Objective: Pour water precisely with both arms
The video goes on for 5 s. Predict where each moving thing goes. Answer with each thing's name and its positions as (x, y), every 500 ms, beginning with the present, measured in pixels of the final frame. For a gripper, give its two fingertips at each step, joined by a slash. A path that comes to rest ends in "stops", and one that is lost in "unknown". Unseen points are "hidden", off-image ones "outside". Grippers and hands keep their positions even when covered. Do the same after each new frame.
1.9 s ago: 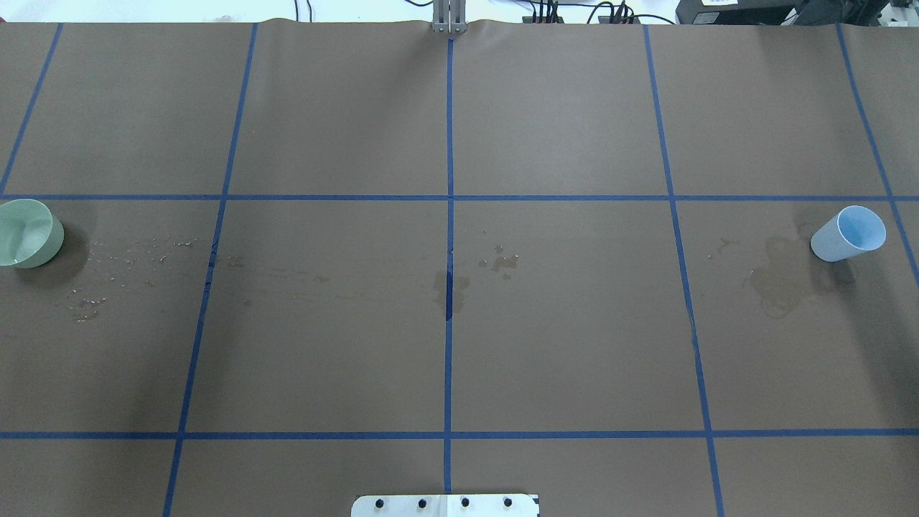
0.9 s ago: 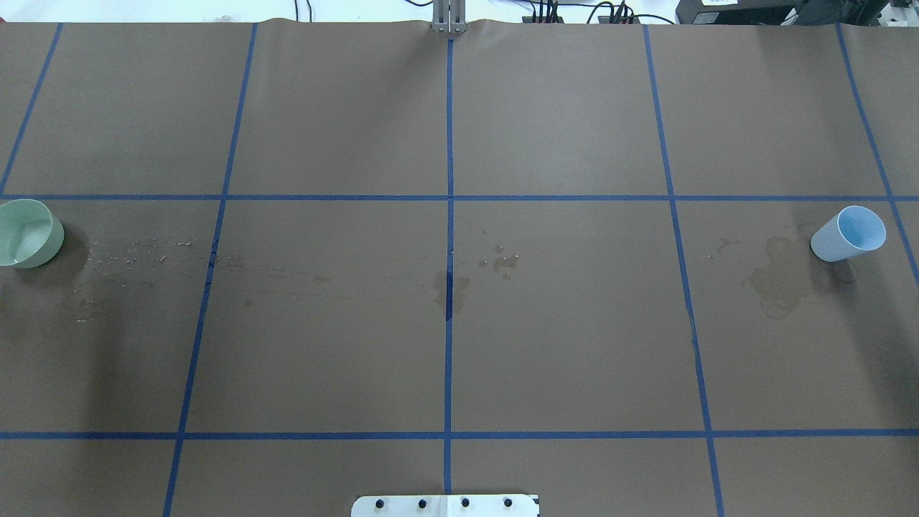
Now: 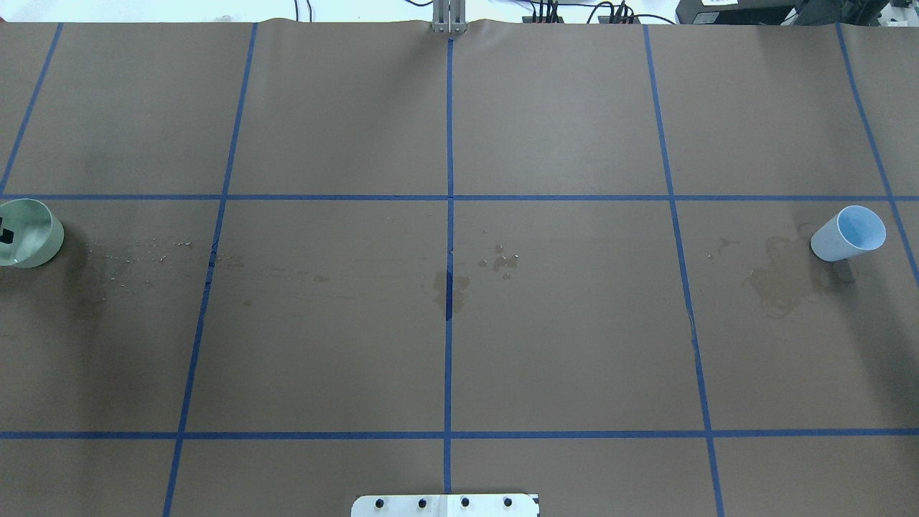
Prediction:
pale green bowl: (27, 234) (38, 228) (54, 184) (191, 184) (329, 184) (449, 187) (454, 206) stops
robot's left gripper: outside/(8, 237) outside (9, 185)/(10, 185) (159, 135)/(161, 134) (364, 173)/(365, 173) (416, 203)/(417, 203) (422, 222)/(424, 221) (410, 209)/(436, 195) (390, 182)/(436, 153) (374, 188)/(421, 158) (365, 192)/(412, 162)
robot's right gripper: outside outside outside outside outside outside outside outside outside (897, 234)/outside (845, 255)/(909, 268)

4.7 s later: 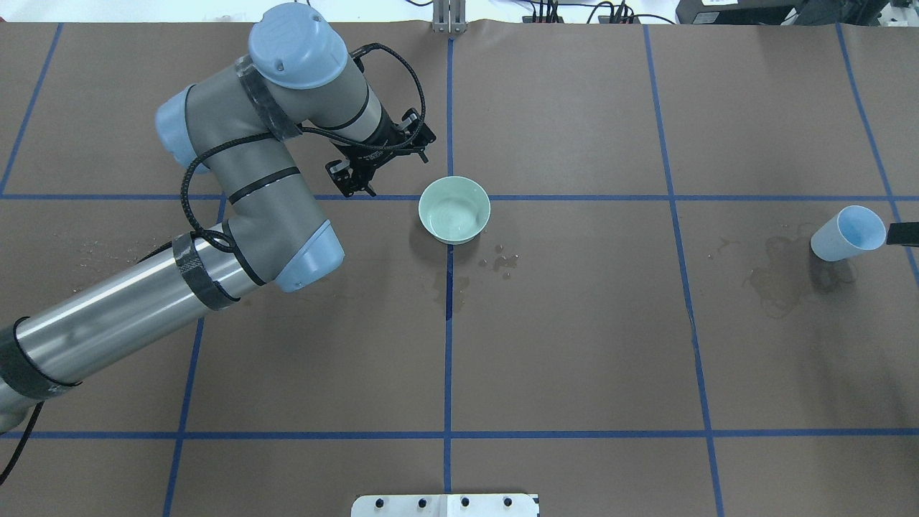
light blue cup: (847, 234) (847, 234) (847, 234) (847, 234) (847, 234) (847, 234) (847, 234) (847, 234) (847, 233) (847, 230) (847, 214)
robot's left gripper: (369, 190)/(416, 160) (362, 193)/(409, 164) (362, 194)/(409, 165) (362, 195)/(409, 165) (359, 196)/(406, 166) (354, 198)/(401, 169) (353, 199)/(400, 170) stops
robot's right gripper: (861, 247)/outside (846, 252)/(910, 265) (838, 256)/(902, 267) (833, 250)/(896, 260) (819, 249)/(879, 259) (802, 252)/(860, 258) (804, 249)/(861, 254) (815, 237)/(872, 244) (813, 230)/(871, 238) (814, 225)/(867, 233) (813, 202)/(856, 208)

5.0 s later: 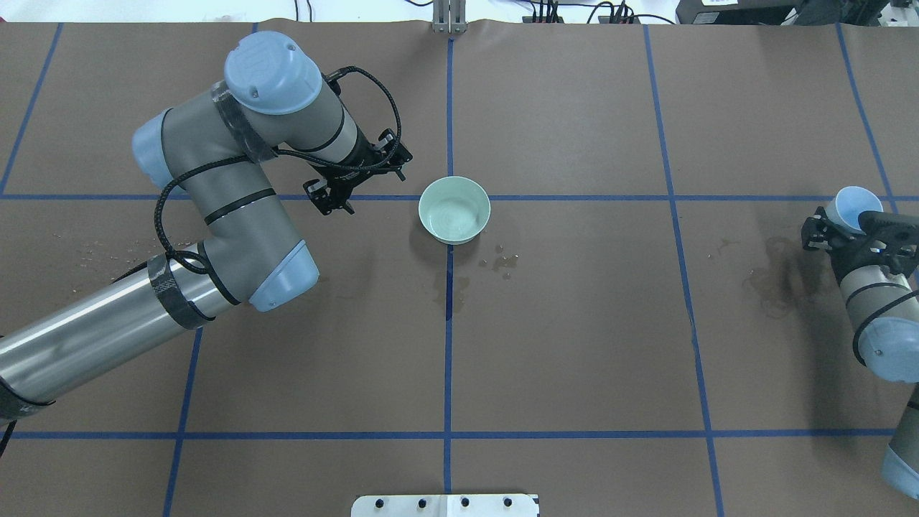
light blue cup: (847, 214) (807, 166) (762, 126) (675, 148) (587, 171) (531, 204) (510, 226) hidden hidden hidden (487, 227)
robot's left gripper: (351, 205)/(398, 176) (332, 196)/(381, 168) (266, 188)/(320, 168) (196, 183)/(253, 169) (144, 172)/(202, 163) (134, 172)/(192, 164) stops
robot's right gripper: (813, 202)/(856, 208) (784, 157)/(825, 160) (709, 123)/(749, 111) (614, 133)/(648, 112) (524, 181)/(556, 157) (511, 227)/(542, 202) (495, 244)/(525, 217) (466, 240)/(496, 214) (461, 246)/(490, 220) (478, 248)/(507, 219) (477, 248)/(505, 217)

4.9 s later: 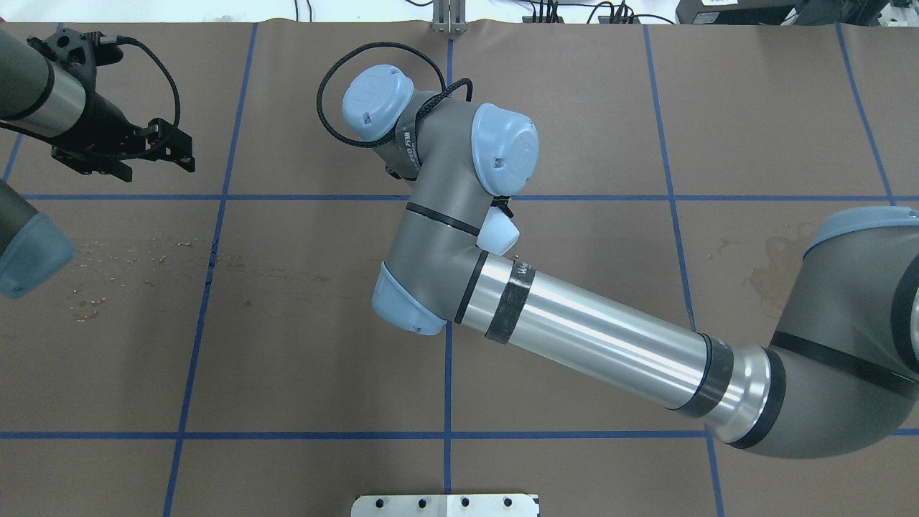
light blue cup: (487, 227) (490, 228) (509, 223) (528, 209) (552, 173) (630, 153) (787, 153) (838, 173) (879, 214) (883, 223) (882, 229)
robot's right gripper: (477, 248)/(506, 217) (477, 249)/(505, 218) (492, 250)/(521, 218) (509, 225)/(541, 192) (513, 189)/(552, 163) (633, 136)/(682, 125) (767, 145)/(819, 152) (817, 181)/(863, 190) (851, 210)/(893, 216) (852, 218)/(896, 218) (854, 224)/(898, 224)

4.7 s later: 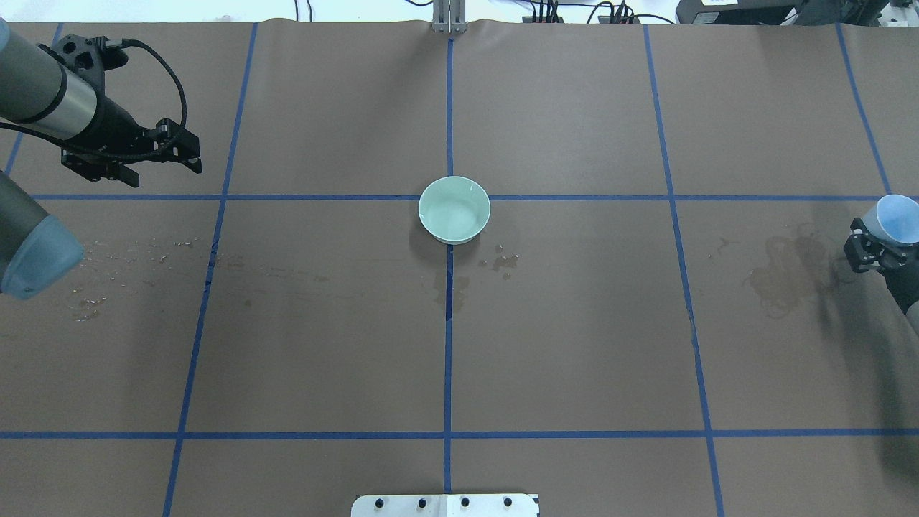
light blue cup: (885, 225) (881, 232) (880, 236) (883, 237) (886, 237) (885, 238) (881, 244) stops
robot's left gripper: (139, 180)/(196, 168) (139, 179)/(197, 167) (140, 179)/(197, 167) (139, 179)/(197, 167) (139, 179)/(197, 167) (140, 179)/(198, 167) (140, 179)/(197, 167) (139, 180)/(197, 167) (152, 174)/(209, 161) (248, 164)/(303, 148) (359, 183)/(413, 168)
robot's right gripper: (855, 220)/(899, 220) (851, 228)/(894, 228) (848, 234)/(890, 233) (854, 233)/(896, 233) (856, 234)/(898, 234) (853, 234)/(903, 233) (852, 232)/(909, 231) (869, 224)/outside (912, 186)/outside outside outside

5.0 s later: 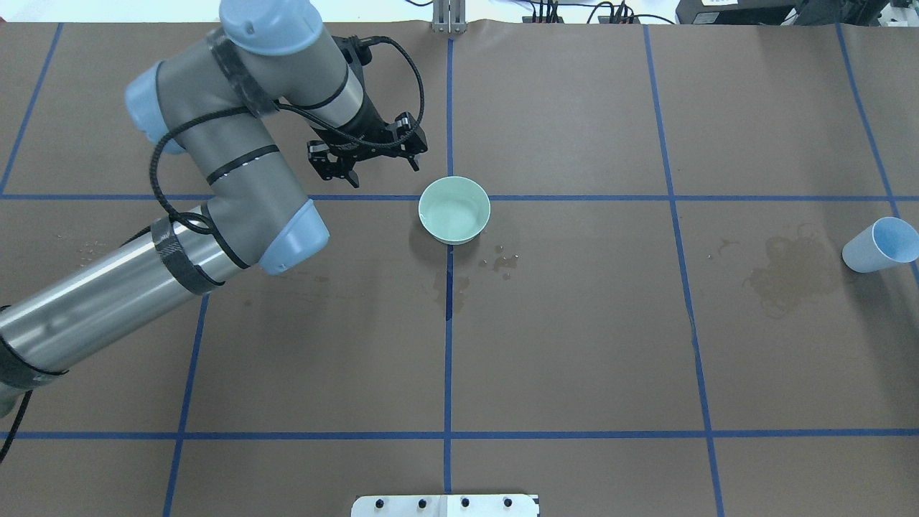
pale green bowl: (454, 210) (454, 210) (456, 211) (463, 216) (457, 198) (367, 185) (238, 216) (148, 253) (120, 288) (118, 321) (121, 342)
robot's left gripper: (359, 183)/(413, 168) (389, 225)/(440, 216) (400, 234)/(439, 227) (427, 231)/(432, 229) (428, 209)/(429, 209) (341, 191)/(342, 191) (191, 222)/(192, 222) (114, 257)/(115, 257) (82, 291)/(83, 290) (91, 329)/(92, 329) (81, 350)/(92, 349)

